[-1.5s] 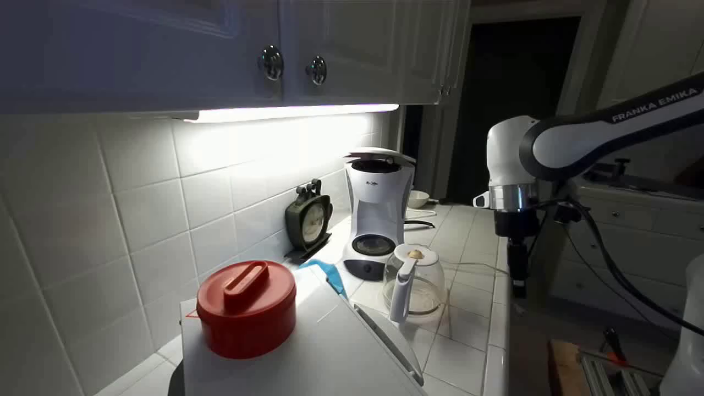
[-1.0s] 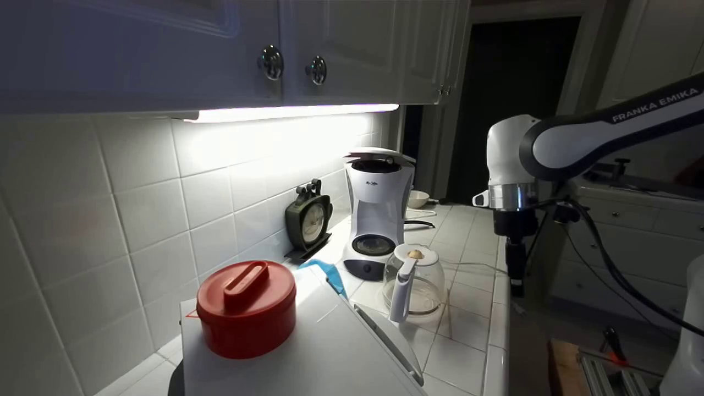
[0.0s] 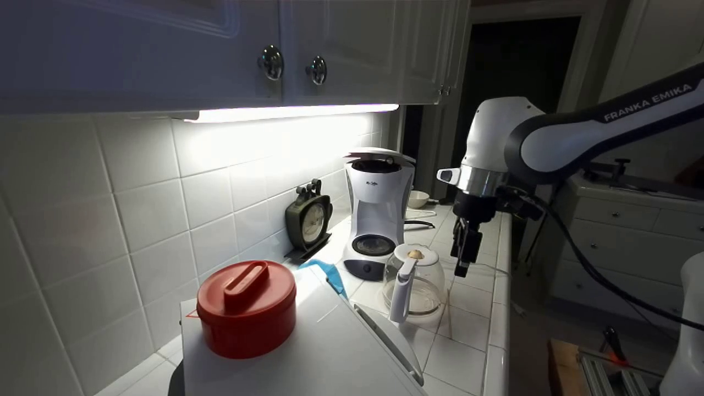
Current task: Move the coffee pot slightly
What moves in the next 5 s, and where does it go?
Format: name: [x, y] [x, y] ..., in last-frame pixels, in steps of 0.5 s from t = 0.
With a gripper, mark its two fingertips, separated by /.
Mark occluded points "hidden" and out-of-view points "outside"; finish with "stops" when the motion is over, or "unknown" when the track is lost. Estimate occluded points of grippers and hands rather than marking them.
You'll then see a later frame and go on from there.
gripper: [456, 256]/[460, 274] [447, 252]/[438, 268] [445, 263]/[423, 273] [439, 267]/[409, 272] [437, 274]/[404, 277] [431, 279]/[396, 279] [423, 285]/[388, 284] [411, 289]/[388, 288] [405, 290]/[392, 289] [406, 292]/[393, 292] [419, 302]/[407, 303]

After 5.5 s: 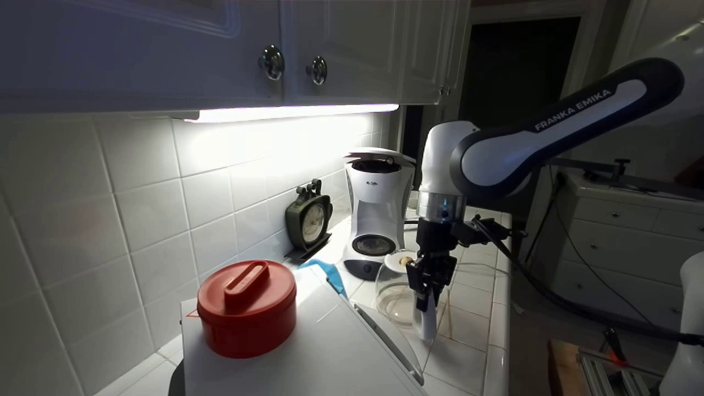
glass coffee pot with white handle: [409, 291] [414, 291] [418, 291] [424, 290] [427, 290] [426, 289] [424, 285] [419, 283] [415, 282] stops
gripper: [432, 305]/[423, 308] [446, 302]/[441, 308] [458, 299]/[457, 305] [466, 295]/[468, 302] [470, 294]/[472, 300] [469, 292]/[473, 298] [465, 289]/[468, 294] [458, 288]/[461, 294] [457, 289]/[463, 304] [456, 275]/[460, 290] [467, 253]/[459, 265]

